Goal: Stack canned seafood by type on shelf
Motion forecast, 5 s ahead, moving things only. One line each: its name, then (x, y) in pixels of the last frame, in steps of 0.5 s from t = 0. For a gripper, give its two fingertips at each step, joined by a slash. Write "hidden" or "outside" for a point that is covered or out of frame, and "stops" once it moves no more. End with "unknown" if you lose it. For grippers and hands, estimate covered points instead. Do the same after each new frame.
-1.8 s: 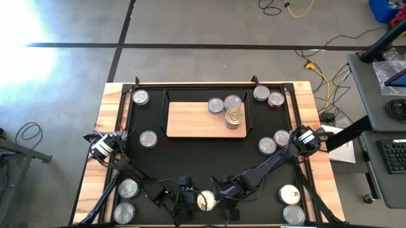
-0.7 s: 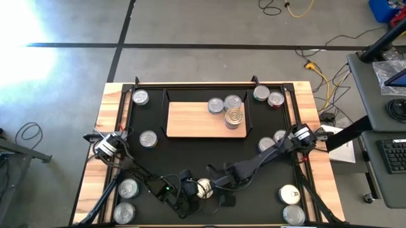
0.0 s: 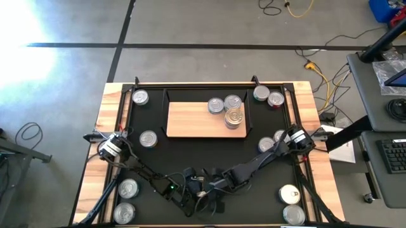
gold-lidded seafood can: (200, 187) (197, 187) (201, 169) (207, 136) (211, 118) (213, 116) (215, 117) (214, 119) (213, 119) hidden hidden
left gripper: (204, 179)/(196, 196) (201, 179)/(193, 195) (204, 161)/(198, 178) (208, 128)/(207, 145) (211, 110)/(212, 126) (212, 108)/(214, 125) (214, 110)/(216, 126) (214, 110)/(215, 127) (213, 111)/(214, 128) (216, 113)/(216, 129) (217, 113)/(217, 130)
right gripper: (206, 184)/(209, 192) (209, 181)/(212, 188) (218, 161)/(219, 168) (219, 137)/(219, 144) (219, 120)/(220, 126) (217, 116)/(217, 123) (217, 116)/(217, 122) (218, 116)/(218, 123) stops

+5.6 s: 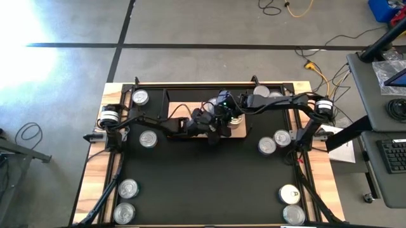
left gripper: (218, 113)/(218, 130) (216, 114)/(217, 130) (214, 114)/(216, 130) (209, 113)/(213, 130) (204, 114)/(207, 131) (204, 117)/(205, 134) (202, 123)/(202, 139) (200, 129)/(199, 144) (193, 156)/(187, 171) (182, 179)/(174, 193) (179, 181)/(170, 195)
right gripper: (221, 117)/(222, 123) (221, 117)/(222, 123) (223, 117)/(223, 123) (225, 116)/(226, 122) (225, 115)/(226, 121) (237, 110)/(237, 116) (238, 111)/(238, 117) (238, 112)/(238, 118) (250, 142)/(251, 148) (272, 192)/(277, 197) (271, 192)/(276, 197)

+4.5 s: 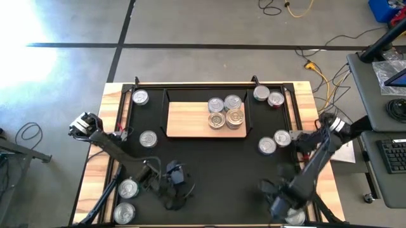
gold-lidded pull-tab can: hidden hidden (259, 192) (243, 196) (240, 194) (221, 191) (221, 191) (221, 191) (220, 189) stops
left gripper: (182, 179)/(174, 193) (179, 181)/(170, 195) (178, 182)/(169, 196) (182, 180)/(174, 195) (186, 184)/(178, 199) (190, 186)/(183, 202) (202, 183)/(197, 201) (212, 183)/(207, 202) (212, 180)/(207, 198) (219, 179)/(214, 196) (221, 178)/(216, 195)
right gripper: (272, 192)/(277, 197) (271, 192)/(276, 197) (267, 192)/(271, 198) (254, 192)/(257, 198) (256, 192)/(260, 199) (233, 189)/(235, 195) (232, 188)/(235, 195) (230, 188)/(233, 194) (229, 186)/(231, 192) (228, 184)/(231, 191) (229, 182)/(231, 188)

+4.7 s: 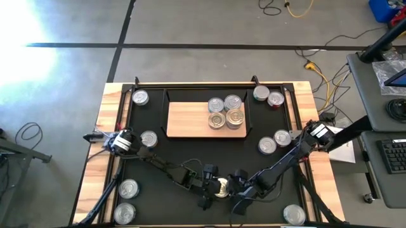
gold-lidded pull-tab can: (221, 187) (218, 186) (215, 184) (217, 148) (219, 117) hidden hidden hidden (219, 116) hidden hidden
left gripper: (223, 179)/(218, 196) (220, 177)/(216, 194) (218, 176)/(214, 193) (219, 140)/(215, 157) (218, 109)/(220, 126) (222, 107)/(225, 123) (222, 108)/(224, 125) (220, 109)/(222, 125) (219, 108)/(221, 125) (222, 109)/(223, 126) (223, 110)/(224, 126)
right gripper: (228, 184)/(231, 190) (229, 181)/(232, 187) (230, 178)/(232, 184) (240, 152)/(242, 158) (235, 121)/(236, 127) (229, 111)/(230, 117) stops

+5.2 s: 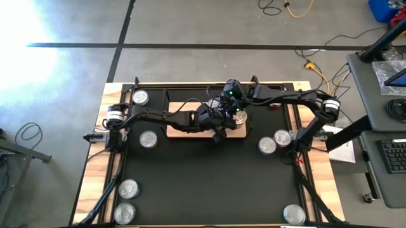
gold-lidded purple can: (239, 117) (239, 117) (239, 117) (239, 117) (239, 117) (239, 117) (239, 117) (243, 117) (262, 122) (279, 122) (279, 122)
left gripper: (222, 110)/(223, 126) (220, 109)/(222, 125) (219, 109)/(220, 125) (218, 109)/(218, 125) (216, 109)/(217, 125) (215, 109)/(216, 125) (214, 109)/(215, 126) stops

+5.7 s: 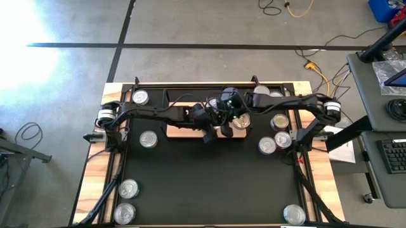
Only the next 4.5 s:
left gripper: (213, 111)/(213, 128) (213, 112)/(212, 129) (213, 114)/(211, 131) (214, 117)/(209, 134) (211, 116)/(205, 134) (207, 120)/(201, 138) (203, 124)/(197, 143) (202, 125)/(196, 144) (201, 126)/(195, 145) (199, 129)/(193, 148)
right gripper: (223, 116)/(223, 122) (219, 118)/(220, 124) (220, 118)/(221, 125) (223, 118)/(224, 125) (223, 118)/(224, 125) (224, 118)/(225, 125) (226, 118)/(227, 124) (236, 113)/(236, 120) (248, 110)/(248, 116) (271, 109)/(271, 115)

